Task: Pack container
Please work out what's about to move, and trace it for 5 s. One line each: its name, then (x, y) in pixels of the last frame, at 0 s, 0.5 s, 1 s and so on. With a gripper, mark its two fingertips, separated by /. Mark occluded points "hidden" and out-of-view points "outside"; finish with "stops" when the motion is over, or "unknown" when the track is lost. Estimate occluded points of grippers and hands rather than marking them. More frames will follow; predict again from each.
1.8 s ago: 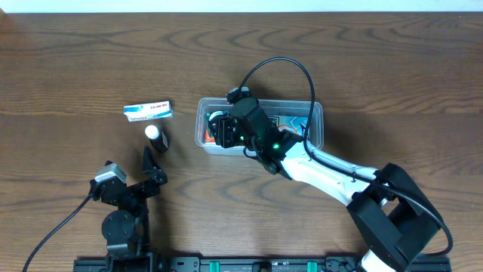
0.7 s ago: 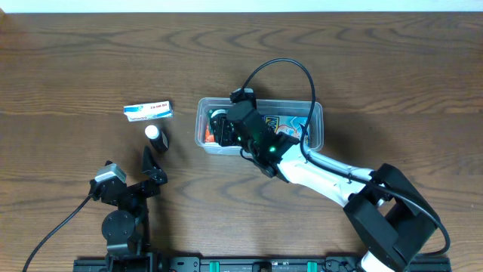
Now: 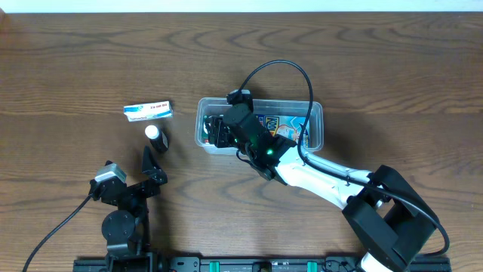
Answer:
white Panadol box: (148, 111) (148, 111) (148, 111) (148, 111) (148, 111) (148, 111) (148, 111) (148, 111) (148, 111) (149, 112) (149, 99)
robot's left gripper: (110, 160)/(147, 148) (110, 160)/(147, 148) (110, 160)/(147, 148) (110, 160)/(146, 148) (116, 158)/(153, 149) (111, 125)/(153, 117) (132, 88)/(168, 82) (130, 107)/(156, 84) (137, 118)/(158, 93) (143, 115)/(156, 99) (139, 95)/(151, 84)
robot's right gripper: (206, 121)/(228, 122) (211, 128)/(235, 126) (268, 64)/(309, 67) (376, 76)/(412, 98) (381, 85)/(415, 108) stops

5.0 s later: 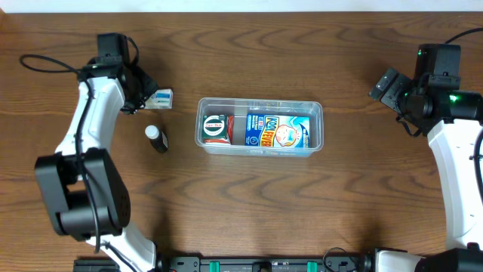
white Panadol box: (149, 99) (149, 99) (149, 99) (149, 99) (152, 99) (154, 97) (146, 86) (184, 69) (249, 92) (283, 117) (289, 128)
robot's left gripper: (139, 95)/(151, 84) (132, 88)/(153, 69) (138, 99)/(155, 71) (145, 107)/(159, 80) (150, 103)/(161, 82) (155, 104)/(164, 90) (143, 90)/(153, 80) (173, 60)/(185, 54) (248, 90)/(261, 97) (280, 111)/(289, 122) (288, 120)/(292, 132)

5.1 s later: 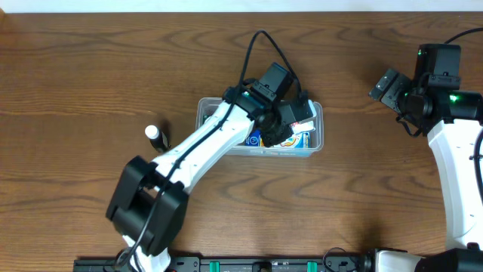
white Panadol box: (290, 130) (287, 137) (285, 141) stops
dark bottle with white cap: (157, 139) (157, 139) (157, 139) (157, 139) (157, 139) (157, 139) (157, 139) (162, 137) (163, 128) (194, 110) (234, 112)
robot's left gripper: (288, 121)/(292, 133) (287, 125)/(288, 141) (288, 114)/(284, 141) (285, 80)/(289, 121) (137, 91)/(178, 93) (137, 124)/(173, 116) (149, 132)/(176, 124) (158, 130)/(167, 127) (157, 122)/(165, 120) (180, 86)/(188, 86) (235, 104)/(243, 106)

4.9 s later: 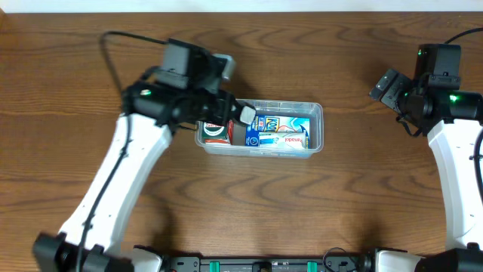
dark bottle with white cap: (234, 111) (232, 116) (235, 121) (235, 126) (235, 127) (238, 129) (240, 131) stops
robot's left gripper: (233, 101)/(240, 104) (229, 102)/(237, 104) (231, 108)/(239, 109) (231, 115)/(239, 115) (230, 115)/(238, 115) (233, 117)/(241, 117) (238, 118)/(248, 118) (234, 118)/(253, 117) (228, 111)/(259, 112) (190, 102)/(235, 110) (88, 148)/(145, 146)

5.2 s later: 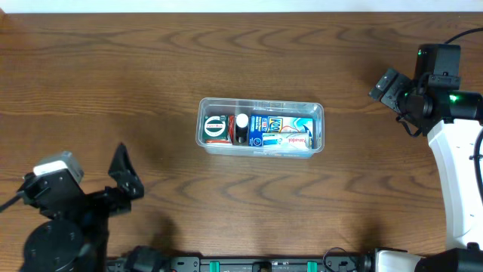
robot's left gripper: (68, 154)/(123, 141) (92, 137)/(134, 124) (94, 151)/(134, 141) (116, 158)/(153, 148) stops
robot's right gripper: (380, 85)/(413, 109) (380, 85)/(413, 109) (380, 85)/(413, 109) (380, 85)/(413, 109) (380, 85)/(413, 109) (380, 85)/(413, 109) (382, 89)/(416, 113) (373, 107)/(415, 112) (352, 148)/(394, 141) (346, 153)/(386, 147) (350, 153)/(389, 149)

